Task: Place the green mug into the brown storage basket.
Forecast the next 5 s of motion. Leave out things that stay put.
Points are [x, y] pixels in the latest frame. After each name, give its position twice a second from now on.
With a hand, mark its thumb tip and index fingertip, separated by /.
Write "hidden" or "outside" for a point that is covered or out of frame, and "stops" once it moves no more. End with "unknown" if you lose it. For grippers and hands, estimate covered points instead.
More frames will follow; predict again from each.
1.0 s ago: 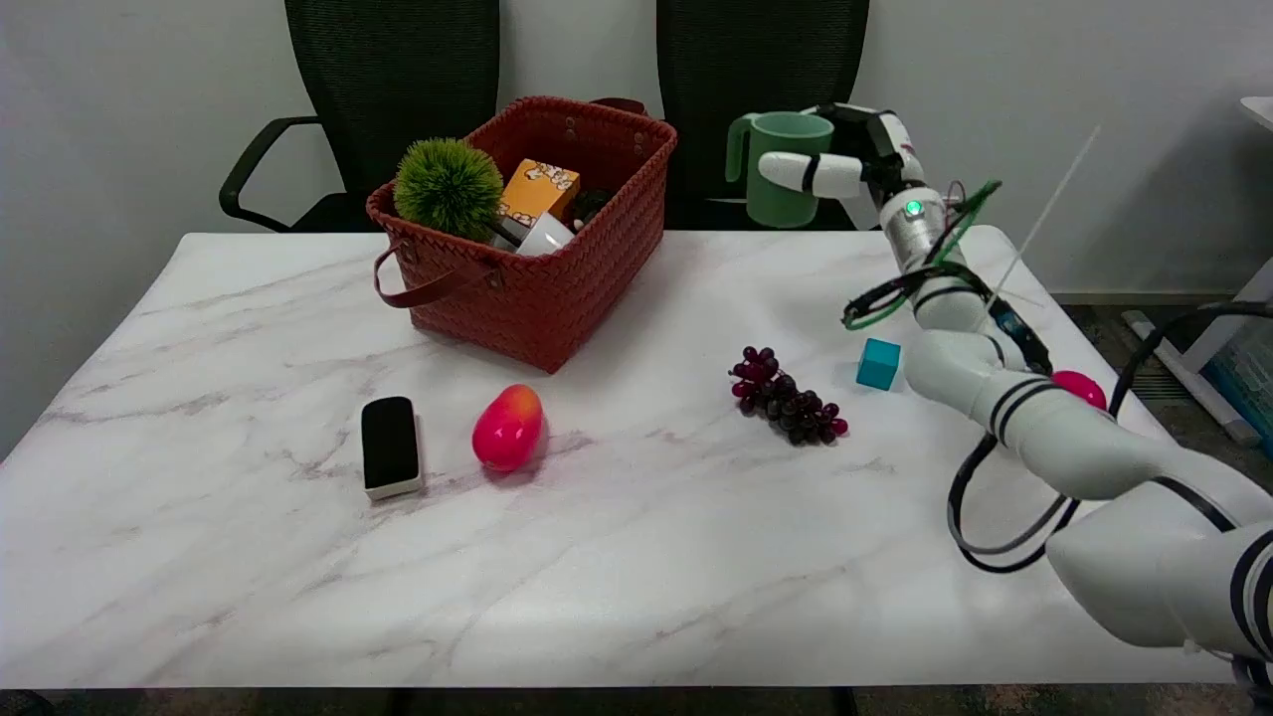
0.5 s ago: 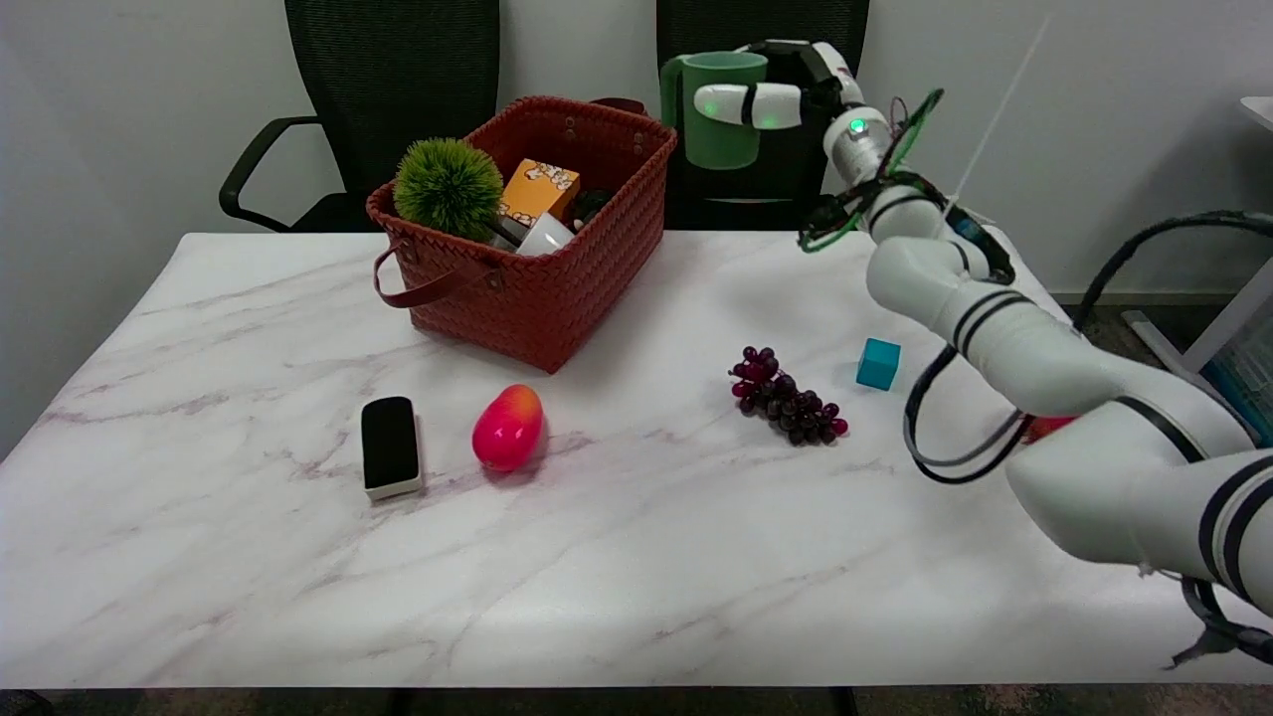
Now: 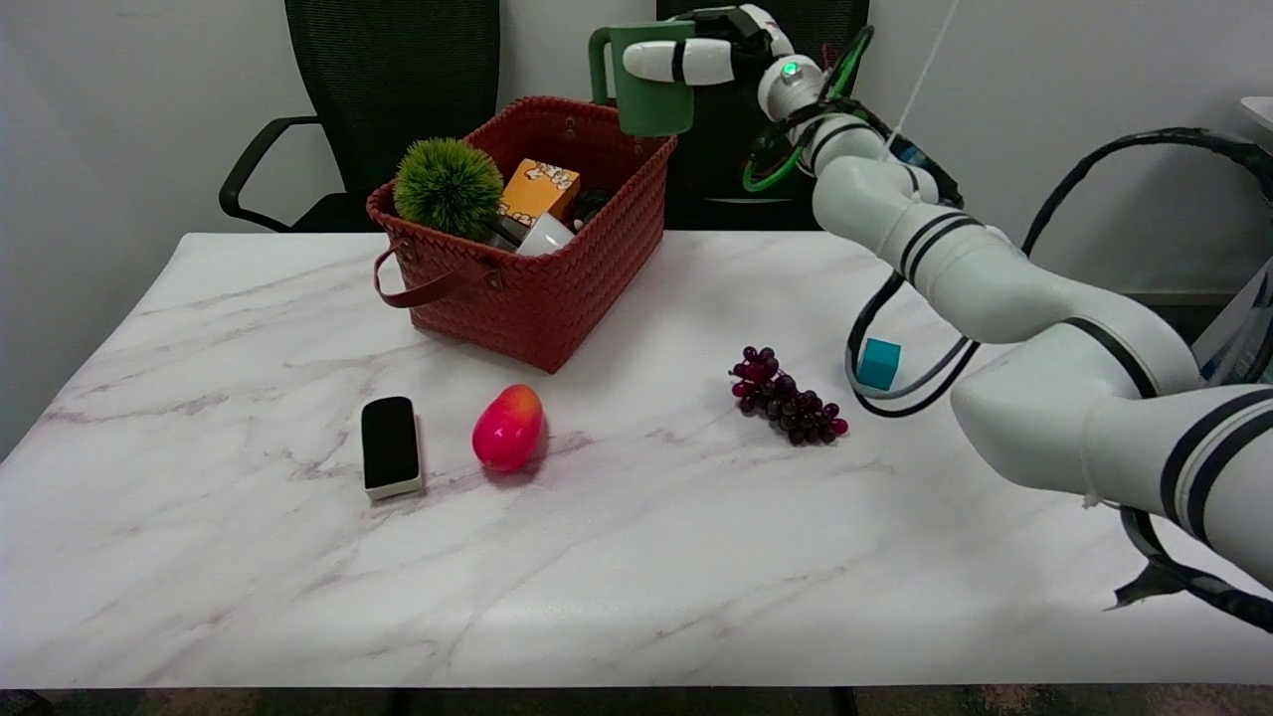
green mug: [648, 78] [600, 84] [568, 110] [552, 121] [567, 128] [587, 137] [598, 137] [607, 133] [539, 141] [551, 189] [553, 191]
five-fingered robot hand: [627, 60]/[654, 30] [577, 59]/[612, 36] [544, 84]/[582, 64] [526, 95]/[568, 77] [539, 102]/[579, 84] [562, 113]/[602, 94] [577, 114]/[614, 94] [589, 111]/[623, 92] [581, 113]/[634, 80] [587, 97]/[644, 58] [666, 85]/[722, 23]

